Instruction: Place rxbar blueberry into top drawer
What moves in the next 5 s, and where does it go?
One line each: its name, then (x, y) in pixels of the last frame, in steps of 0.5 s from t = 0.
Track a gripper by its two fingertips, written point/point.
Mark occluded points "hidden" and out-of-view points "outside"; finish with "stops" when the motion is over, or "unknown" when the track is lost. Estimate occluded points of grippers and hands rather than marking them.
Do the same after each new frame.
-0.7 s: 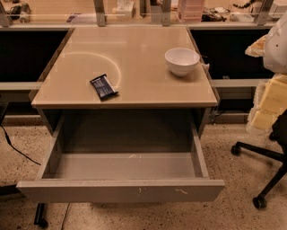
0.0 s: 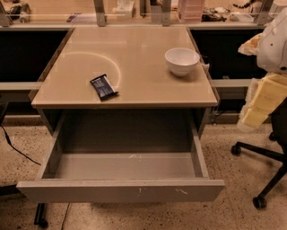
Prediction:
robot gripper with yellow fingers: (242, 128)/(239, 51) (195, 121)/(191, 54) (148, 113)/(144, 57) (133, 112)/(130, 59) (131, 109)/(128, 58) (127, 103)/(122, 58) (115, 97)/(108, 58) (109, 92)/(102, 56) (109, 93)/(103, 56) (110, 102)/(107, 62) (109, 107)/(107, 71)

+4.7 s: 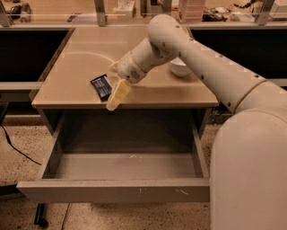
dark blue rxbar snack bar: (104, 87) (103, 88) (101, 90) (100, 91) (99, 92) (117, 96) (136, 101) (151, 109) (159, 123) (155, 135) (154, 144)
robot gripper with yellow fingers: (110, 108)/(109, 67) (108, 106)/(106, 73) (106, 103)/(104, 78) (104, 101)/(102, 83) (104, 101)/(101, 84) (118, 100)/(117, 87) (133, 99)/(134, 89) (147, 103)/(148, 96) (158, 116)/(158, 111) (154, 129)/(154, 125) (152, 140)/(152, 135)

